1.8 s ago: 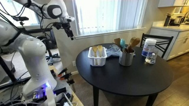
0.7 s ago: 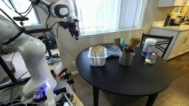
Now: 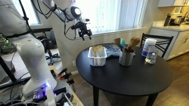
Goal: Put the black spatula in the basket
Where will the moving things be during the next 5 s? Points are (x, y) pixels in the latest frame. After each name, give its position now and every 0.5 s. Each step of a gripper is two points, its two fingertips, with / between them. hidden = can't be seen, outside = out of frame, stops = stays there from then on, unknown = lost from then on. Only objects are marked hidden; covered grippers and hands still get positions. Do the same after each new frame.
gripper: (90, 40)/(84, 41) (94, 38)/(88, 40) (95, 37)/(89, 40) (105, 36)/(98, 41) (112, 36)/(105, 41) (115, 37)/(109, 42) (115, 37)/(109, 43) (115, 40)/(109, 45) (118, 40)/(112, 46) (117, 42)/(113, 46) (115, 43)/(114, 44)

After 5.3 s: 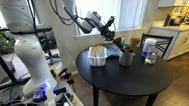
black spatula: (120, 48) (120, 41) (120, 34) (119, 19) (113, 21) (105, 31) (102, 32) (101, 37) (101, 42) (101, 49) (102, 51)
turquoise spoon with wooden handle: (124, 47) (125, 46) (126, 45) (128, 46) stops
gripper: (115, 42)/(115, 42) (116, 36)/(115, 37) (115, 24)/(115, 24) (113, 8)/(112, 8) (107, 9)/(107, 10) (102, 19)/(102, 19) (100, 22)/(100, 22) (99, 25)/(99, 25) (101, 34)/(101, 34) (102, 36)/(100, 37) (104, 34)/(99, 37)

